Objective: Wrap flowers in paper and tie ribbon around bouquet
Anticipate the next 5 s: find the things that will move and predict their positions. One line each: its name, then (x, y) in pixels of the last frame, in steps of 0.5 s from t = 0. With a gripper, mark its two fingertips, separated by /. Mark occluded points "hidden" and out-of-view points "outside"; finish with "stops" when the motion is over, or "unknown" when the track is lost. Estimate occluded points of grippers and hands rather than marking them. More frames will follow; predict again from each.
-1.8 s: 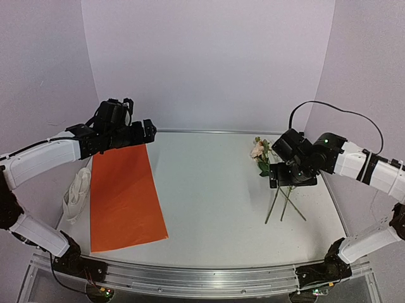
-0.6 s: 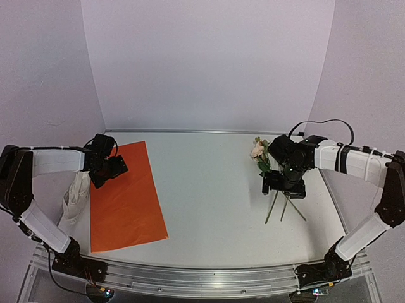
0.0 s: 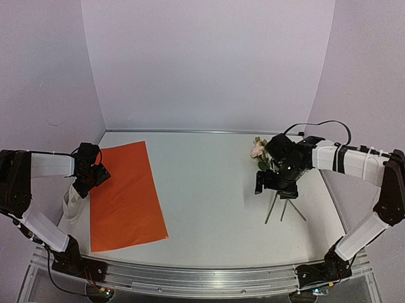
orange and yellow wrapping paper: (125, 198) (125, 198) (129, 197) (140, 193) (151, 190) (163, 188) (181, 190) (196, 194) stops
left gripper: (84, 198)/(109, 175) (85, 203)/(109, 182) (89, 200)/(114, 182) (98, 197)/(121, 182) (108, 195)/(128, 183) (118, 192)/(137, 183) (135, 192)/(151, 185) (149, 191)/(165, 186) (150, 190)/(166, 186) (152, 183)/(167, 176) (156, 174)/(170, 164)
right gripper: (256, 194)/(282, 198) (256, 194)/(280, 199) (254, 194)/(279, 199) (233, 198)/(255, 203) (212, 203)/(232, 206) (200, 207)/(216, 210) (213, 214)/(224, 216) (228, 219)/(240, 221) (234, 217)/(241, 219) (229, 213)/(234, 214) (223, 210)/(226, 211)

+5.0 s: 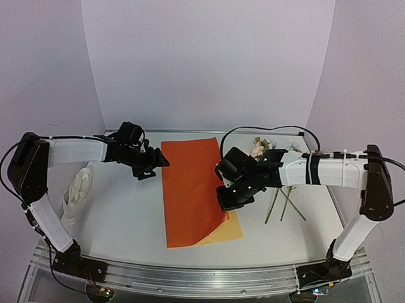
orange and yellow wrapping paper: (198, 194) (187, 204) (179, 213) (180, 217) (182, 215) (179, 213) (181, 209) stops
left gripper: (155, 175)/(170, 165) (168, 164)/(183, 152) (174, 161)/(190, 150) (173, 167)/(185, 160) (176, 166)/(184, 158) (174, 168)/(176, 165) (170, 158)/(171, 156) (159, 160)/(161, 157) (150, 164)/(151, 161) (147, 166)/(148, 164) (144, 168)/(146, 165)
right gripper: (223, 210)/(227, 211) (211, 210)/(214, 212) (204, 212)/(207, 214) (208, 218)/(211, 219) (208, 223)/(211, 225) (195, 221)/(209, 227) (211, 193)/(224, 195) (209, 200)/(227, 199) (205, 210)/(227, 205) (201, 215)/(221, 210) (200, 218)/(215, 214)

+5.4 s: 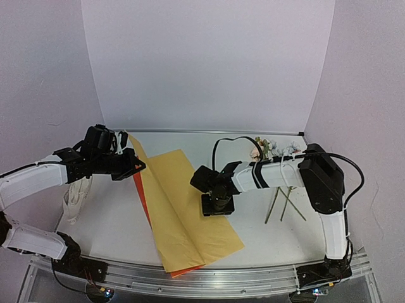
orange and yellow wrapping paper: (184, 210) (185, 209) (186, 209) (186, 210) (187, 210) (188, 209) (189, 209) (191, 200) (195, 191) (193, 194) (190, 196)
left gripper: (144, 168)/(146, 165) (144, 169)/(146, 166) (145, 170)/(146, 167) (145, 171)/(147, 169) (143, 173)/(144, 171) (137, 176)/(139, 174) (132, 179)/(135, 177) (132, 167)/(134, 165) (135, 162)/(137, 160) (135, 173)/(137, 171) (136, 168)/(139, 166)
right gripper: (206, 215)/(212, 215) (203, 215)/(214, 214) (206, 216)/(216, 214) (208, 216)/(218, 214) (217, 215)/(226, 214) (231, 212)/(238, 212) (246, 210)/(250, 210) (258, 205)/(261, 205) (258, 204)/(261, 204) (253, 209)/(256, 209) (248, 211)/(258, 211)

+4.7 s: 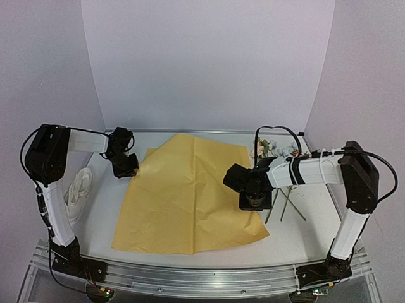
orange and yellow wrapping paper: (191, 196) (189, 196) (186, 186) (182, 182) (182, 182) (182, 183) (182, 183) (182, 183) (180, 183) (173, 184) (171, 184)
left gripper: (135, 174)/(138, 172) (136, 163)/(139, 161) (143, 145)/(146, 144) (129, 140)/(148, 138) (117, 157)/(138, 150) (107, 181)/(125, 168) (96, 204)/(111, 186) (97, 208)/(110, 192) (96, 203)/(106, 191) (88, 185)/(92, 180) (100, 171)/(114, 165)
right gripper: (251, 210)/(254, 210) (245, 212)/(262, 212) (238, 216)/(254, 215) (230, 219)/(246, 217) (228, 214)/(244, 213) (227, 208)/(244, 208) (225, 202)/(244, 202) (229, 203)/(249, 203) (233, 205)/(253, 205) (234, 206)/(253, 206) (237, 201)/(258, 202)

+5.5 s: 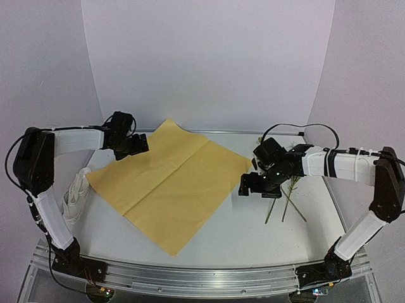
orange and yellow wrapping paper: (171, 183) (176, 183) (182, 185) (184, 193) (184, 194) (185, 195) (190, 195) (199, 195) (203, 194) stops
pink flower stem: (272, 170) (272, 170) (272, 170) (272, 170) (272, 170) (276, 170) (284, 172) (288, 172) (276, 154) (243, 141) (212, 143)
blue flower stem: (281, 170) (281, 170) (281, 170) (281, 170) (281, 170) (283, 170) (289, 172) (292, 172) (279, 155) (245, 143) (213, 144)
rust-orange flower stem: (299, 173) (299, 173) (299, 173) (299, 173) (299, 173) (300, 172) (302, 171) (302, 169) (290, 156) (256, 145) (226, 145)
left gripper: (119, 160)/(147, 150) (147, 163)/(174, 159) (173, 167)/(197, 169) (178, 175)/(194, 180) (180, 177)/(193, 183) (184, 178)/(195, 183) (192, 181)/(201, 181) (202, 183)/(211, 181) (205, 175)/(214, 172) (196, 188)/(201, 187) (191, 200)/(194, 199)
right gripper: (241, 195)/(264, 197) (250, 190)/(273, 193) (259, 186)/(283, 190) (271, 185)/(294, 188) (273, 189)/(295, 193) (277, 193)/(293, 196) (284, 193)/(292, 194) (288, 193)/(291, 193) (277, 179)/(281, 179) (244, 167)/(248, 167) (212, 166)/(216, 167)

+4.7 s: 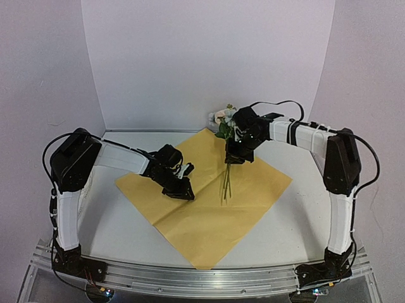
pink flower stem: (225, 138) (202, 146) (202, 151) (201, 157) stops
blue flower stem: (227, 140) (203, 147) (204, 151) (205, 155) stops
rust-orange flower stem: (238, 141) (216, 148) (218, 152) (219, 155) stops
left gripper: (191, 199)/(194, 198) (191, 200)/(194, 199) (188, 199)/(191, 197) (186, 197)/(188, 196) (182, 195)/(187, 194) (165, 197)/(174, 193) (146, 214)/(157, 207) (143, 236)/(154, 226) (152, 233)/(159, 226) (159, 227)/(161, 225) (162, 217)/(164, 215)
right gripper: (227, 163)/(230, 163) (202, 169)/(206, 170) (202, 173)/(208, 175) (202, 177)/(210, 179) (210, 174)/(227, 179) (227, 188)/(248, 194) (235, 218)/(257, 224) (234, 239)/(256, 245) (231, 239)/(253, 246) (228, 238)/(251, 247) (225, 238)/(244, 247)

